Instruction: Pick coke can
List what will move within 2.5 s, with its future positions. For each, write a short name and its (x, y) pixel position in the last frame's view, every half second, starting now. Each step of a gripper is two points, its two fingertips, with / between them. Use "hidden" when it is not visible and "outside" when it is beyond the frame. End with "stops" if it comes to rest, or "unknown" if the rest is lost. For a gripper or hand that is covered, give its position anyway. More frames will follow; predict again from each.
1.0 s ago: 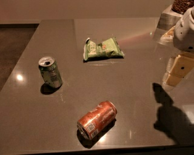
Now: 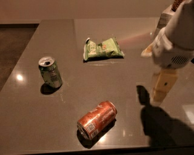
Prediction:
robot gripper: (142, 55)/(155, 105) (121, 74)/(142, 122) (105, 88)/(134, 136) (96, 96)/(127, 142) (90, 103)/(118, 142) (90, 107)/(108, 134)

